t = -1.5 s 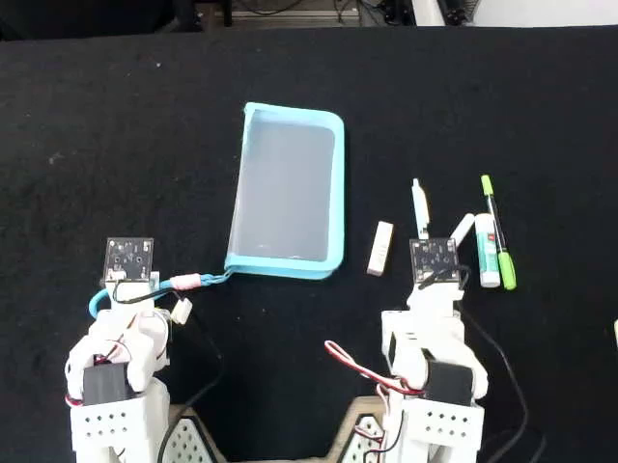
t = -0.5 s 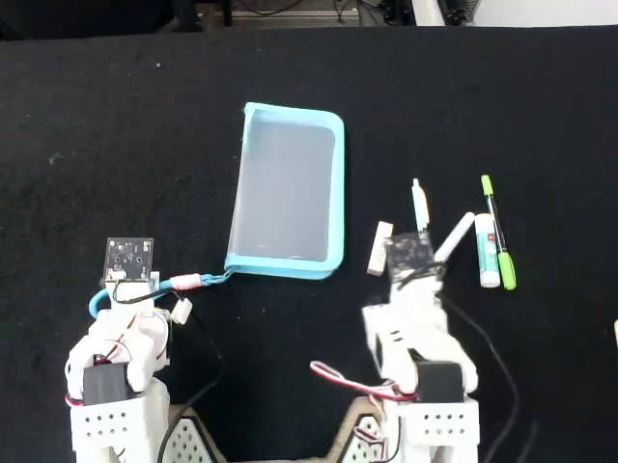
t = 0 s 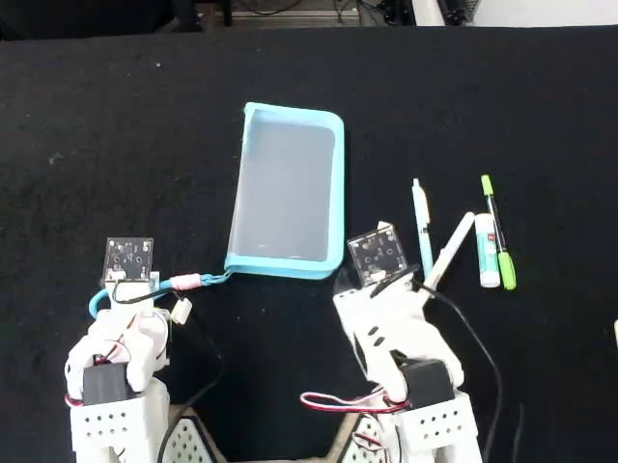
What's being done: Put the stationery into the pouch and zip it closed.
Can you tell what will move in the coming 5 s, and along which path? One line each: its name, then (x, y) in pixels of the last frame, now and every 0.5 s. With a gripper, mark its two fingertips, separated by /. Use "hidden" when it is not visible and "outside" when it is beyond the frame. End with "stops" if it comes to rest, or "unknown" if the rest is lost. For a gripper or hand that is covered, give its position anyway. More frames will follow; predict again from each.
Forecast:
blue-edged mesh zipper pouch: (288, 191) (288, 191) (288, 191) (288, 191) (288, 191) (288, 191) (287, 191) (296, 201) (299, 205) (288, 197) (274, 186)
pink and white eraser: (380, 248) hidden hidden (380, 248) (380, 248) (380, 248) (380, 248) (380, 248) (380, 248) (380, 242) (378, 234)
left gripper: (137, 269)/(146, 269) (122, 262)/(131, 261) (107, 255)/(116, 253) (76, 258)/(86, 255) (70, 260)/(80, 257) stops
right gripper: (343, 267)/(385, 253) (334, 252)/(391, 235) (325, 237)/(396, 217) (258, 252)/(336, 202) (217, 270)/(259, 229) (190, 290)/(208, 253) (186, 295)/(192, 275) (220, 298)/(228, 281) (261, 299)/(282, 261) (284, 281)/(309, 246) (303, 260)/(329, 234)

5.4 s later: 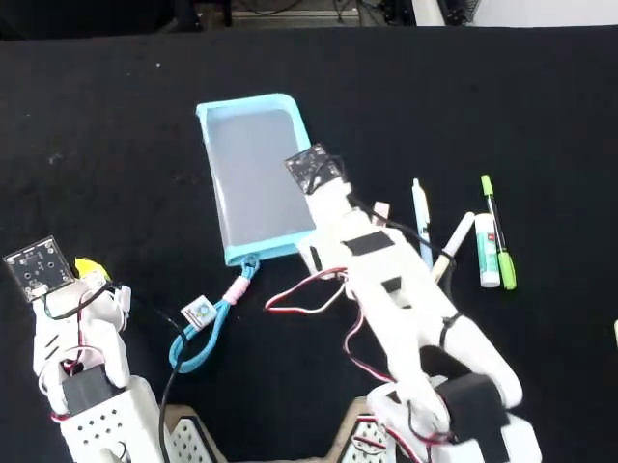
right gripper: (318, 242)/(345, 224) (264, 273)/(295, 263) (241, 283)/(268, 276) (243, 286)/(267, 278) (245, 289)/(265, 280) (246, 292)/(263, 282) (254, 292)/(267, 283) (280, 285)/(289, 277) (292, 277)/(300, 269) (282, 273)/(291, 265) (281, 272)/(290, 264)

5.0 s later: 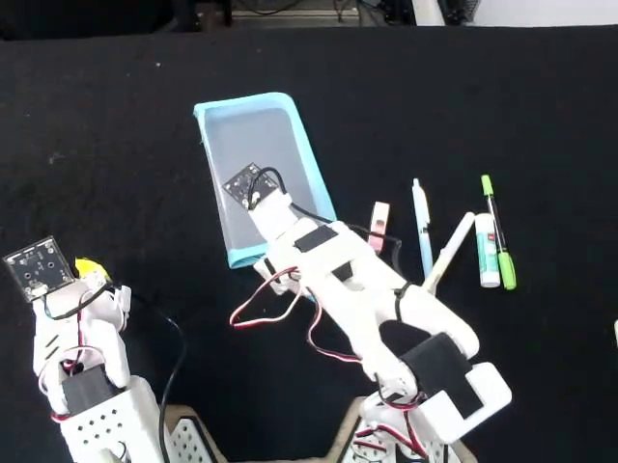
blue-edged mesh zipper pouch: (264, 177) (267, 174) (267, 186) (264, 190) (257, 188) (251, 186) stops
left gripper: (66, 262)/(75, 258) (66, 262)/(75, 258) (68, 261)/(77, 258) (71, 259)/(82, 256) (76, 257)/(87, 255) (81, 256)/(93, 253) (156, 256)/(187, 253) (179, 256)/(208, 258) (180, 260)/(208, 263) (181, 264)/(209, 269) (177, 263)/(205, 270)
right gripper: (281, 272)/(290, 264) (275, 243)/(284, 235) (274, 274)/(282, 266) (262, 283)/(271, 276) (244, 278)/(253, 270) (226, 273)/(235, 265) (224, 271)/(233, 263) (224, 271)/(233, 263) (222, 270)/(231, 263) stops

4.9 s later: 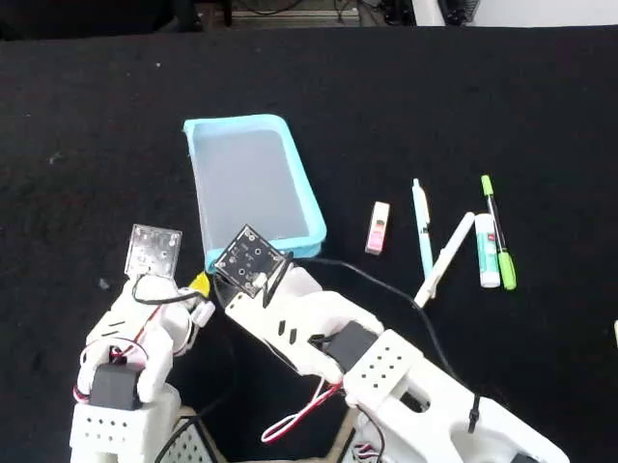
blue-edged mesh zipper pouch: (252, 190) (252, 190) (255, 188) (254, 189) (255, 186) (265, 188) (277, 192) stops
left gripper: (177, 263)/(205, 270) (177, 262)/(206, 269) (180, 254)/(211, 258) (183, 258)/(212, 265) (187, 257)/(215, 263) (176, 250)/(205, 253) (161, 242)/(193, 241) (171, 256)/(205, 259) (188, 261)/(225, 269) (190, 257)/(224, 262) (193, 257)/(225, 262)

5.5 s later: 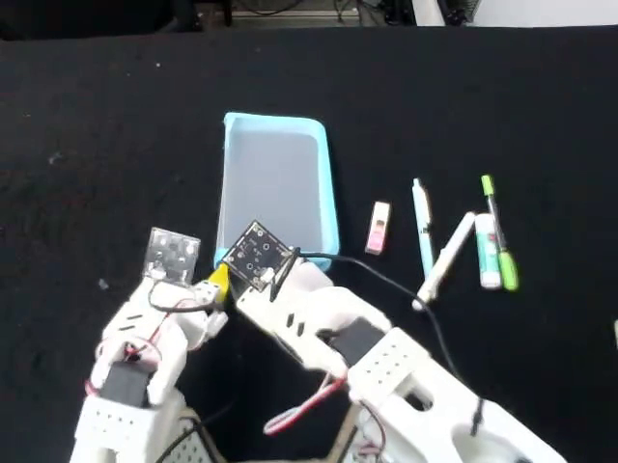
blue-edged mesh zipper pouch: (276, 192) (271, 188) (267, 183) (273, 181) (277, 184) (263, 200) (263, 200) (263, 200) (261, 198) (259, 197) (235, 193)
left gripper: (197, 257)/(226, 262) (194, 249)/(214, 252) (192, 241)/(202, 242) (165, 234)/(173, 234) (135, 228)/(145, 228) (123, 227)/(145, 228) (137, 228)/(170, 234) (150, 227)/(188, 240) (169, 218)/(204, 226) (165, 206)/(198, 215) (149, 206)/(174, 213)
right gripper: (230, 265)/(238, 258) (232, 263)/(240, 255) (233, 261)/(242, 253) (258, 248)/(267, 241) (275, 231)/(285, 225) (247, 214)/(257, 206) (247, 214)/(257, 206) (247, 214)/(257, 206) (245, 212)/(255, 205) (244, 212)/(254, 205) (259, 211)/(268, 203)

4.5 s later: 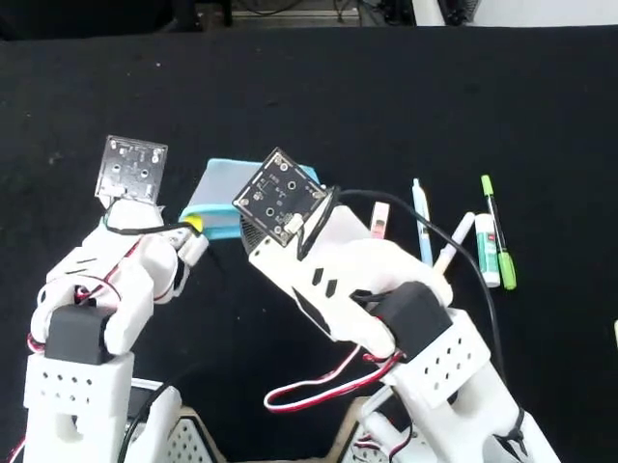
blue-edged mesh zipper pouch: (259, 197) (235, 193) (211, 190) (203, 193) (221, 206) (230, 214) (234, 211) (236, 202) stops
left gripper: (165, 206)/(198, 215) (149, 206)/(174, 213) (133, 206)/(150, 211) (131, 209)/(145, 214) (150, 219)/(170, 227) (161, 227)/(179, 234) (168, 234)/(182, 240) (176, 242)/(188, 247) stops
right gripper: (244, 212)/(254, 205) (259, 211)/(268, 203) (273, 209)/(283, 202) (287, 213)/(297, 207) (299, 226)/(310, 220) (307, 229)/(335, 218) (327, 220)/(373, 205) (377, 204)/(415, 196) (376, 208)/(408, 205) (374, 213)/(405, 212) (374, 222)/(398, 220)

